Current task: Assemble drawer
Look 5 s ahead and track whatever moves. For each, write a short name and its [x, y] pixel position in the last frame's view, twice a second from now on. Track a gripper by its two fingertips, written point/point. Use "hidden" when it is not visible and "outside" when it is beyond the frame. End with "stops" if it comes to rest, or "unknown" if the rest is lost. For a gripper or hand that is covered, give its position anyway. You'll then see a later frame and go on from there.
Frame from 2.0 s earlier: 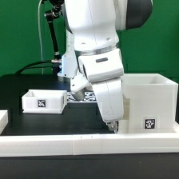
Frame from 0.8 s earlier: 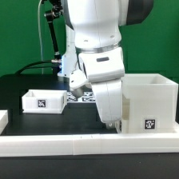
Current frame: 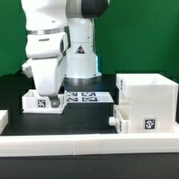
white upper drawer with knob: [44, 102] [44, 102] [44, 102] [44, 102] [44, 102] [44, 102] [44, 102] [45, 102] [46, 102] [58, 102] [70, 102]
gripper: [56, 106]/[59, 95] [52, 104]/[60, 93] [46, 100]/[63, 91] [45, 93]/[67, 87] [45, 92]/[70, 88] [47, 93]/[70, 91] [53, 102]/[76, 101] [55, 104]/[75, 102] [63, 103]/[66, 103] [66, 102]/[68, 102] [90, 98]/[91, 98]

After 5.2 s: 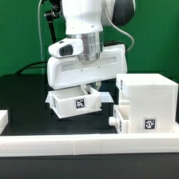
white upper drawer with knob: [75, 102] [81, 104] [85, 103] [87, 102] [87, 102] [91, 102] [93, 103] [95, 104] [98, 104] [99, 104] [102, 104]
gripper: [90, 99]/[92, 99] [88, 101]/[89, 100] [86, 101]/[86, 101] [75, 101]/[74, 100] [75, 99]/[74, 99] [77, 100]/[77, 100] [81, 101]/[81, 101] [83, 101]/[83, 100] [87, 102]/[87, 101] [87, 102]/[87, 101] [90, 102]/[90, 101]

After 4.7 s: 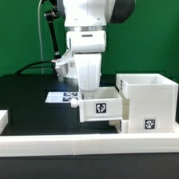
white upper drawer with knob: [99, 104] [104, 104] [110, 104] [113, 104] [113, 104] [113, 104] [113, 104] [112, 104] [112, 104] [112, 104] [118, 103]
gripper: [88, 102]/[87, 101] [92, 102]/[91, 101] [96, 102]/[96, 101] [100, 102]/[99, 101] [100, 104]/[98, 100] [101, 99]/[97, 92] [86, 87]/[85, 80] [78, 92]/[76, 84] [68, 109]/[68, 99] [82, 110]/[80, 99] [91, 109]/[88, 99]

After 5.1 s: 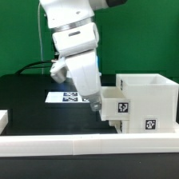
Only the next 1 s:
white upper drawer with knob: [120, 103] [134, 103] [142, 103]
gripper: [95, 109]/[93, 98] [115, 107]/[110, 97] [119, 108]/[113, 97]

